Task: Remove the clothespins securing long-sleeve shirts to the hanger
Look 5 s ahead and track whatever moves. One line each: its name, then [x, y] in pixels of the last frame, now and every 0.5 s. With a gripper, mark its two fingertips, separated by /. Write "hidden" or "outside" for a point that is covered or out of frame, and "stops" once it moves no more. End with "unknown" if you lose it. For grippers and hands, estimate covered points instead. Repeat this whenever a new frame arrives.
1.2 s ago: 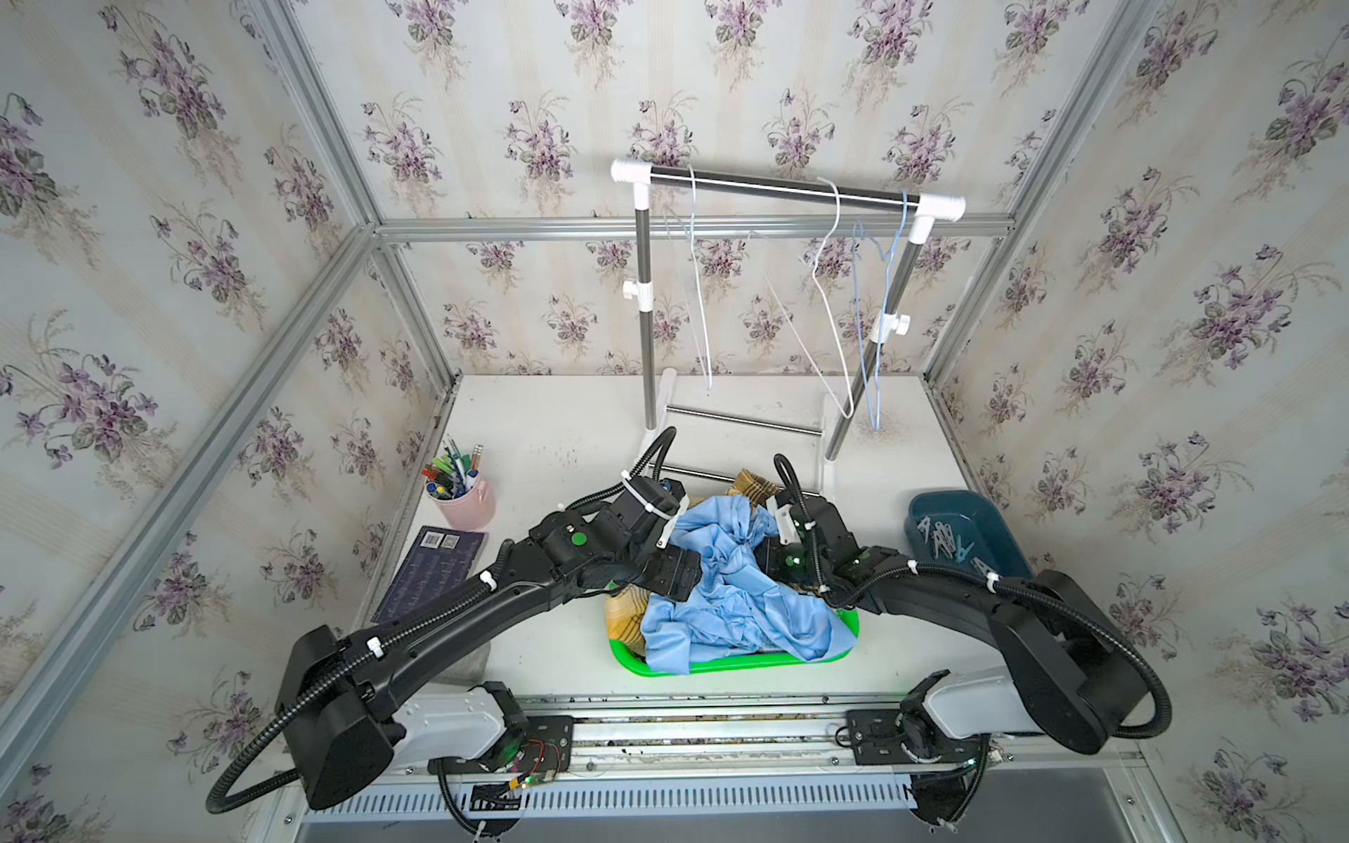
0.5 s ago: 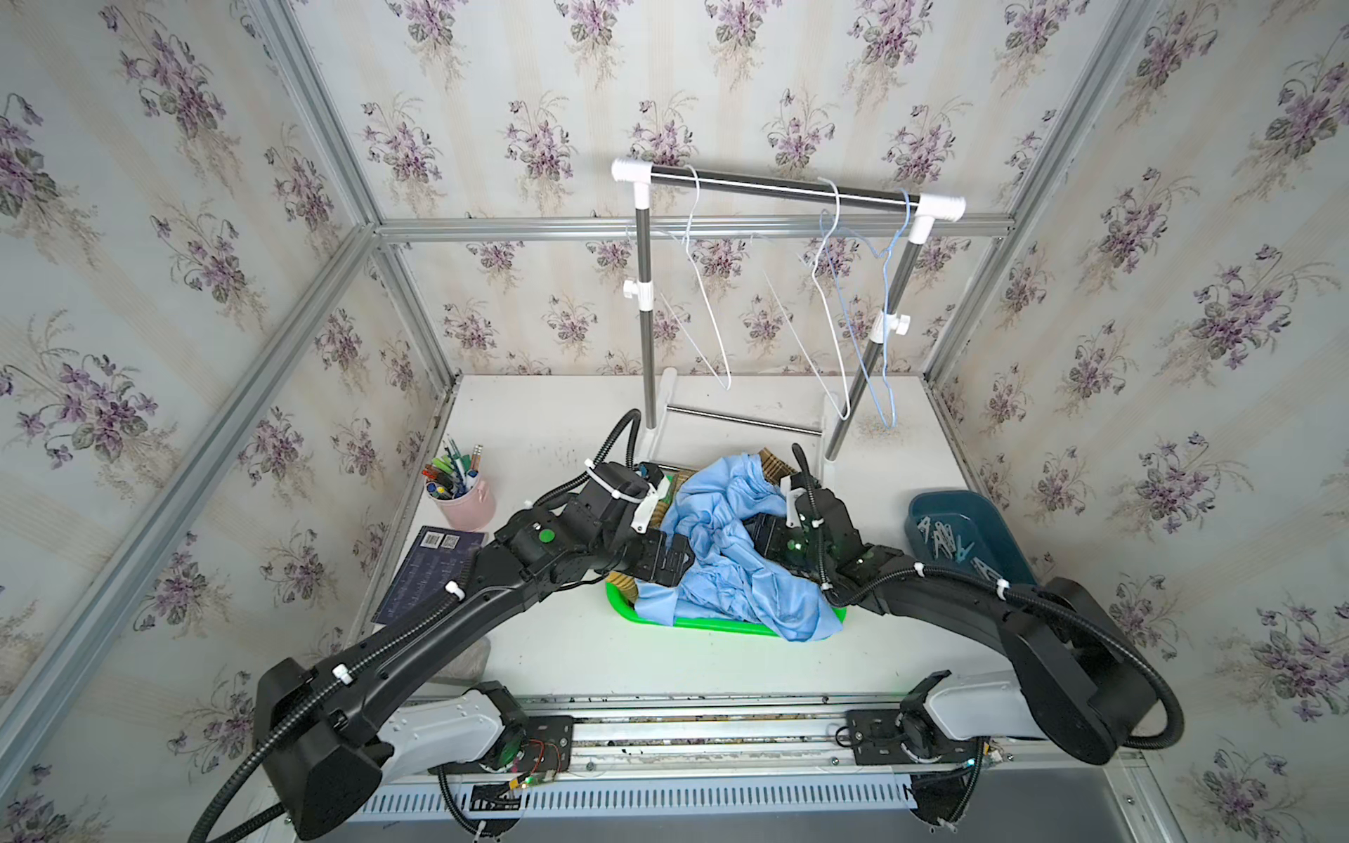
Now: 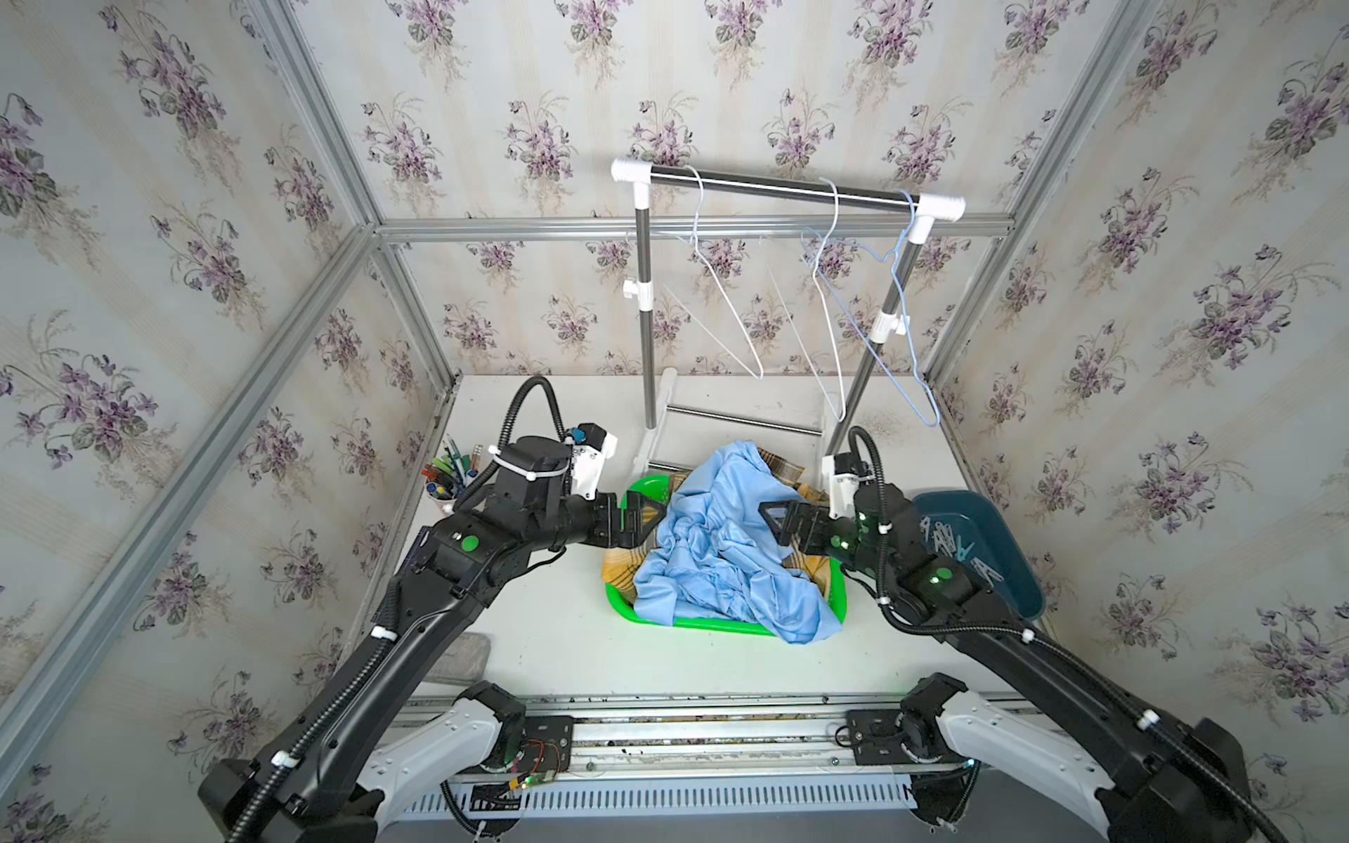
robot's left gripper: [617, 506]/[664, 511] [510, 490]/[572, 486] [483, 512]/[538, 504] [506, 508]/[558, 502] [511, 492]/[563, 488] stops
robot's right gripper: [764, 505]/[804, 511] [870, 473]/[919, 489] [883, 494]/[933, 513] [877, 483]/[928, 496] [867, 476]/[918, 486] [853, 479]/[903, 482] [847, 487]/[897, 487] [838, 487]/[887, 481] stops

